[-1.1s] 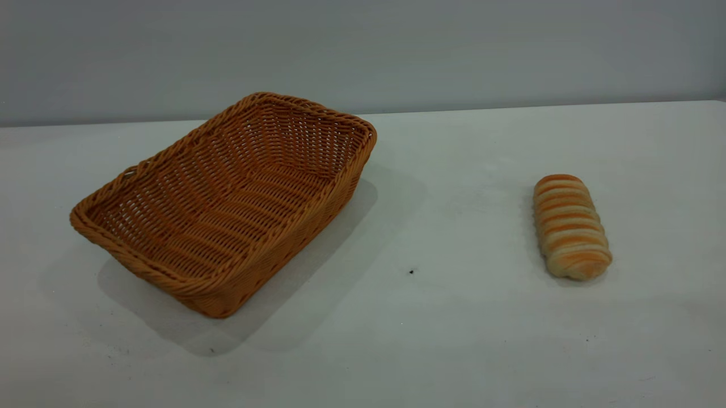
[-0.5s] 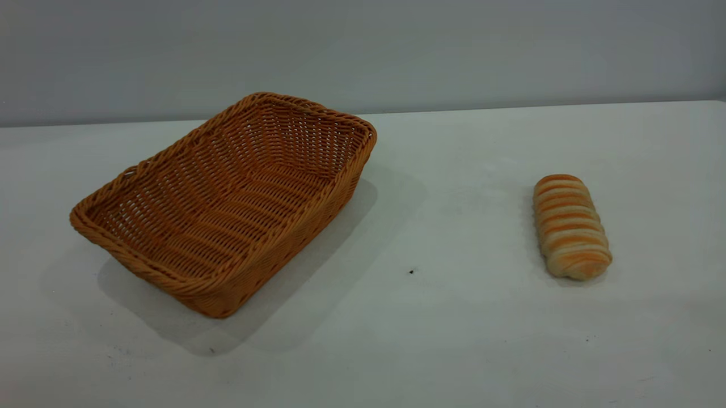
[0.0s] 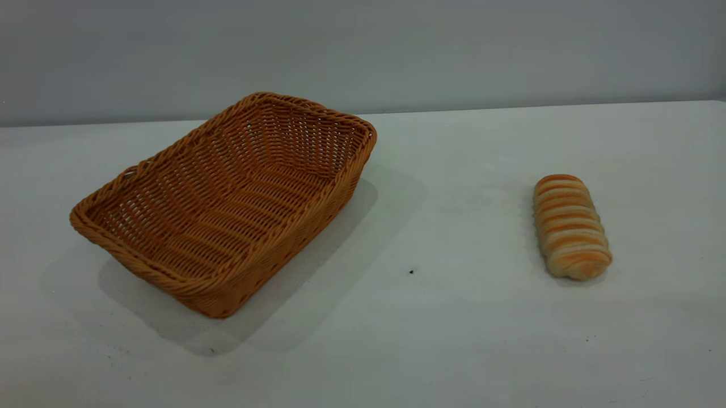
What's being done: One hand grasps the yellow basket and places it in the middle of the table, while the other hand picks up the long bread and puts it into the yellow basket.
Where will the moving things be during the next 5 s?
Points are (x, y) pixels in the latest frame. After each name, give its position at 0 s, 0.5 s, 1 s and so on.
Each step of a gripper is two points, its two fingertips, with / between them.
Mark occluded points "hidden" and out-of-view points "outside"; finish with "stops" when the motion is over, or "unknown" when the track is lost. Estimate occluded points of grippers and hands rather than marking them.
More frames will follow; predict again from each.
woven wicker basket: (226, 202) (226, 202) (226, 202) (226, 202) (226, 202) (265, 208) (316, 169) (343, 209) stops
long ridged bread: (571, 227) (571, 227) (571, 227) (571, 227) (571, 227) (571, 227) (571, 227) (571, 227) (573, 224) (568, 201) (450, 145)
robot's left gripper: outside outside outside outside/(49, 204) (104, 283)/(152, 246) (156, 271)/(164, 265) (203, 191)/(211, 188) (235, 221)/(242, 219) (207, 210)/(255, 201) outside outside
robot's right gripper: outside outside outside (662, 20)/(714, 24) (594, 48)/(642, 49) (594, 47)/(642, 48) (591, 83)/(640, 80) (588, 141)/(631, 141) (555, 216)/(593, 218) (595, 176)/(598, 176) (418, 144)/(425, 143)

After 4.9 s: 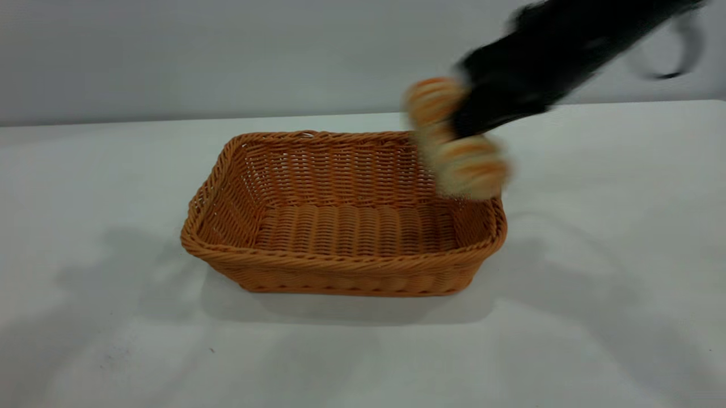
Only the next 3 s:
long ridged bread: (456, 139) (421, 175) (386, 211) (366, 231) stops
robot's right gripper: (458, 131)/(462, 131) (373, 142)/(414, 136) outside outside outside outside outside

